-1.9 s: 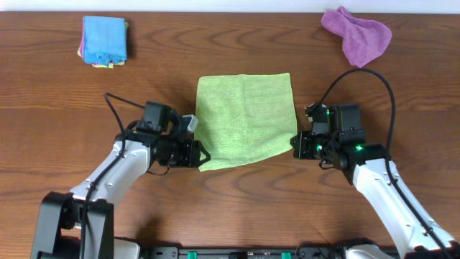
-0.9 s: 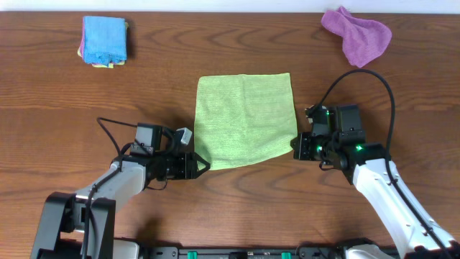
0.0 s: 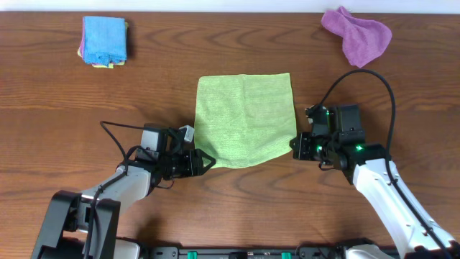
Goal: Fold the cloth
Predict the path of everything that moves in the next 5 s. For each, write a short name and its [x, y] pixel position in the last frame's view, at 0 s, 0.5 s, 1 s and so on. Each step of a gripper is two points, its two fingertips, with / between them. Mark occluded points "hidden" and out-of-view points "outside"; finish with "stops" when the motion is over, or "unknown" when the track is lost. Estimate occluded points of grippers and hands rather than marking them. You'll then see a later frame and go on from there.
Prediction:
green cloth: [246, 119] [246, 120] [246, 122] [246, 123] [245, 122] [246, 113] [244, 106] [243, 99] [243, 96] stops
robot's left gripper: [203, 165]/[215, 163] [199, 157]/[214, 155] [206, 162]/[218, 160] [207, 170]/[219, 167] [210, 171]/[211, 171] [209, 134]/[210, 134] [201, 114]/[201, 114] [203, 84]/[204, 84] [199, 76]/[200, 76] [200, 96]/[200, 96] [197, 98]/[197, 97]
robot's right gripper: [291, 144]/[291, 144] [291, 144]/[291, 144] [291, 144]/[291, 144] [291, 144]/[291, 144] [290, 144]/[290, 144] [291, 140]/[291, 140] [289, 119]/[289, 119] [287, 86]/[287, 86] [286, 82]/[286, 82] [288, 94]/[288, 94] [288, 96]/[288, 96]

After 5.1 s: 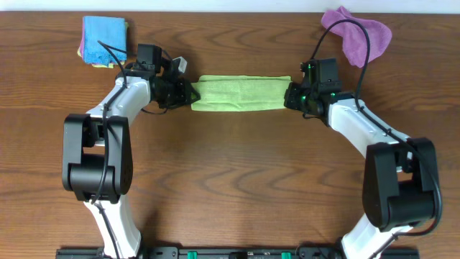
green cloth: [242, 94] [242, 94] [242, 94] [242, 94] [242, 94] [241, 95] [239, 103] [238, 113] [238, 119] stops
robot's left gripper: [193, 99]/[201, 97] [184, 96]/[206, 92] [192, 78]/[193, 78] [202, 84]/[203, 85] [200, 93]/[200, 93] [200, 96]/[201, 96] [198, 104]/[199, 104] [193, 124]/[193, 124] stops
robot's right gripper: [285, 95]/[292, 97] [275, 90]/[299, 97] [284, 80]/[284, 80] [285, 90]/[285, 90] [283, 95]/[283, 95] [282, 99]/[282, 99] [281, 107]/[281, 107] [278, 125]/[278, 125] [277, 121]/[288, 122] [306, 105]/[324, 110] [289, 126]/[303, 134]

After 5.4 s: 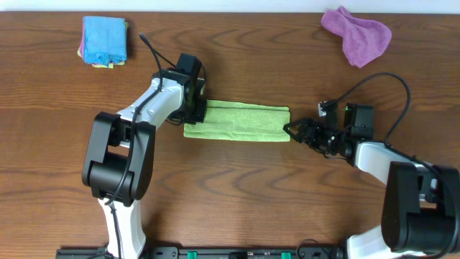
green cloth: [238, 122] [238, 122] [237, 120] [233, 116] [228, 112] [226, 115] [225, 117] [225, 119] [220, 122] [211, 126] [193, 135]
robot's left gripper: [194, 120]/[194, 120] [194, 120]/[194, 120] [194, 120]/[194, 120] [195, 121]/[195, 121] [195, 121]/[196, 121] [197, 122]/[198, 122] [203, 125]/[204, 125] [206, 123]/[207, 123] [144, 101]/[145, 101] [130, 139]/[131, 139] [131, 145]/[132, 145]
robot's right gripper: [284, 127]/[298, 136] [273, 122]/[285, 129] [277, 123]/[277, 123] [265, 114]/[265, 114] [253, 97]/[253, 97] [245, 108]/[245, 108] [239, 113]/[239, 113] [239, 117]/[239, 117] [231, 119]/[231, 119] [217, 128]/[217, 128] [199, 125]/[199, 125]

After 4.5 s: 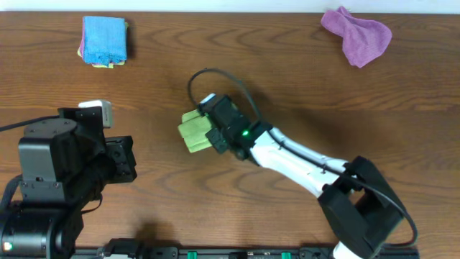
green cloth: [211, 126] [193, 135] [185, 140] [185, 140] [185, 140] [193, 134] [223, 117] [228, 118] [231, 119] stops
robot's left gripper: [130, 139]/[131, 139] [131, 145]/[132, 145] [124, 141]/[125, 141] [120, 144]/[121, 143] [121, 150]/[122, 150] [121, 150]/[122, 150] [123, 150]/[124, 150] [167, 152]/[167, 152] [195, 142]/[195, 142] [177, 136]/[178, 136] [167, 141]/[167, 141]
robot's right gripper: [217, 128]/[217, 128] [199, 125]/[199, 125] [191, 136]/[193, 134] [178, 156]/[195, 134] [199, 123]/[199, 123] [210, 127]/[210, 127] [241, 117]/[241, 117] [238, 116]/[257, 114] [250, 119]/[269, 112] [221, 147]/[242, 128] [217, 139]/[234, 123]

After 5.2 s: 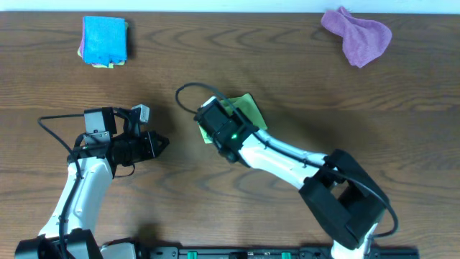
green cloth: [232, 119] [231, 119] [232, 119] [231, 118] [228, 116] [226, 114] [225, 114] [225, 115] [225, 115] [224, 115] [218, 116]
robot's right gripper: [222, 131]/[239, 116] [219, 130]/[237, 115] [216, 134]/[232, 121] [223, 126]/[236, 117] [220, 103]/[220, 103] [220, 109]/[223, 107] [220, 111]/[220, 111] [217, 113]/[223, 109] [214, 114]/[224, 106] [220, 110]/[220, 110] [210, 112]/[210, 112]

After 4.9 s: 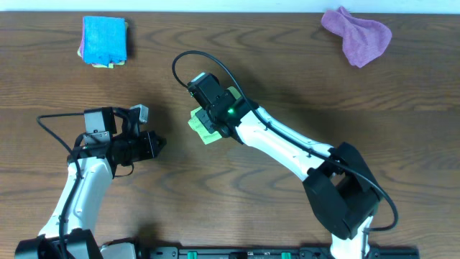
green cloth: [219, 115] [215, 118] [211, 122] stops
robot's left gripper: [164, 141]/[165, 141] [164, 139]/[164, 139] [168, 131]/[169, 131] [182, 133]/[183, 133] [183, 131]/[184, 130] [189, 132]/[189, 132] [189, 131]/[190, 131] [173, 114]/[173, 114] [130, 93]/[131, 93] [135, 98]/[136, 98] [143, 110]/[143, 110]
robot's right gripper: [213, 108]/[213, 108] [200, 121]/[200, 121] [199, 121]/[199, 121] [199, 121]/[199, 121] [199, 122]/[199, 122] [192, 122]/[192, 122] [184, 126]/[184, 126] [185, 127]/[185, 127] [182, 127]/[182, 127] [170, 144]/[194, 123] [195, 108]/[226, 85]

